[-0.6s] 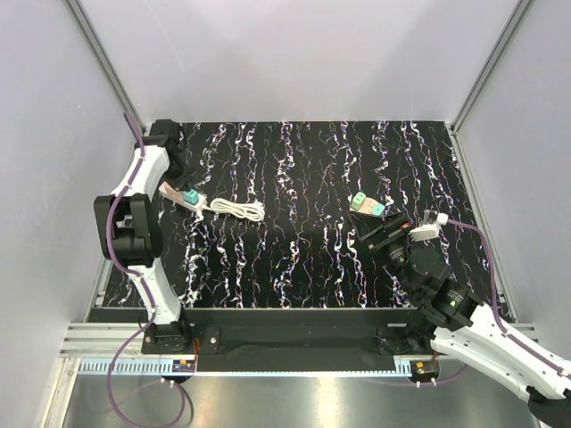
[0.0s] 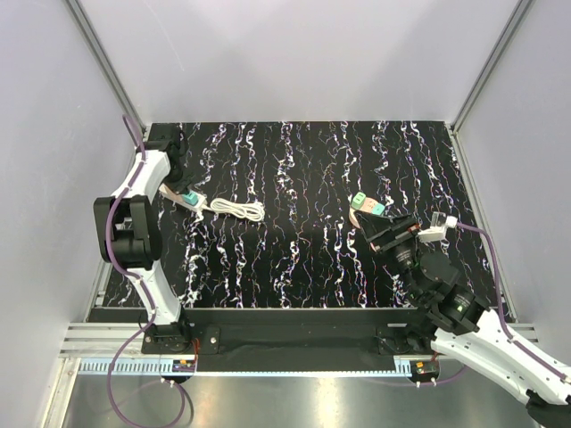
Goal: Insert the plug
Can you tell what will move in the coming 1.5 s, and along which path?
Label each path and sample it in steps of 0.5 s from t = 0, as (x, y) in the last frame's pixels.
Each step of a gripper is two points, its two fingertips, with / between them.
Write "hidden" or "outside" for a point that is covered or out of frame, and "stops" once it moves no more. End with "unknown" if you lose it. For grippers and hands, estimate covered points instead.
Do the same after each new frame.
robot's left gripper: (186, 193)/(186, 193) (198, 169)/(215, 163) (247, 197)/(273, 205) (239, 201)/(263, 214)
robot's right gripper: (356, 212)/(366, 224) (350, 214)/(369, 225) (359, 225)/(384, 232) (365, 232)/(389, 239)

